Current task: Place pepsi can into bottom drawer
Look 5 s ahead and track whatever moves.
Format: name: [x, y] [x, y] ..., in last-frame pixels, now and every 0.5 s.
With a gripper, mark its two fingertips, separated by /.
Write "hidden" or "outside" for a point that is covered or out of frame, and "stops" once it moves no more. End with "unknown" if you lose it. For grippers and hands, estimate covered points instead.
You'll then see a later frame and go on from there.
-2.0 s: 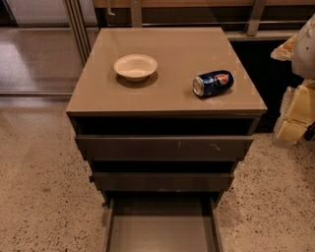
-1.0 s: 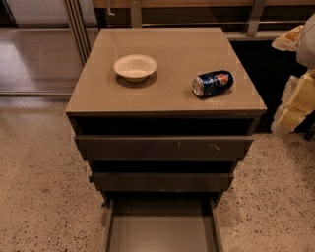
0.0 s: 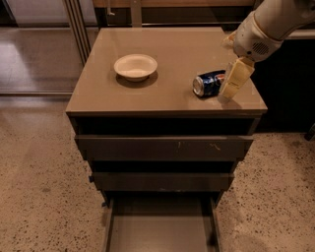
robot gripper with yellow fingers: [221, 100]/[222, 43] [221, 102]/[224, 44] [220, 101]/[223, 46] [219, 101]/[222, 48] [221, 102]/[224, 53] [223, 103]/[225, 58] [217, 103]/[221, 61] [212, 102]/[217, 66] [210, 101]/[215, 69] [210, 99]/[214, 71] [210, 97]/[214, 74]

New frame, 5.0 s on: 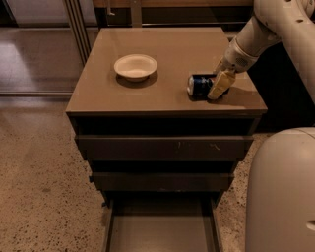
blue pepsi can: [209, 86] [217, 85] [229, 88] [238, 98] [238, 100] [238, 117] [241, 149] [238, 164] [236, 179] [232, 194] [225, 212]
robot gripper with yellow fingers: [210, 97]/[214, 74] [217, 99]/[223, 73] [228, 103]/[235, 77] [233, 114]/[243, 88] [232, 117]/[244, 91] [232, 132]/[244, 109] [233, 162]/[248, 145] [231, 175]/[245, 161] [229, 189]/[242, 177] [226, 203]/[238, 194] [219, 220]/[230, 213]

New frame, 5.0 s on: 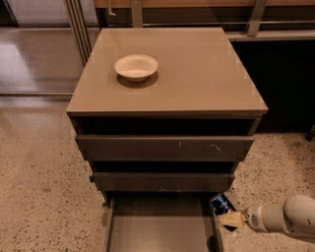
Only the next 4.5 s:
blue pepsi can: [225, 212] [224, 214] [217, 218] [209, 221] [202, 222] [197, 223] [194, 223] [195, 224] stops
robot gripper with yellow fingers: [219, 220]/[230, 213] [218, 221]/[229, 214] [212, 224]/[221, 218] [204, 226]/[212, 220] [197, 227]/[206, 220] [192, 228]/[201, 220] [189, 228]/[197, 220] [190, 229]/[198, 220] stops

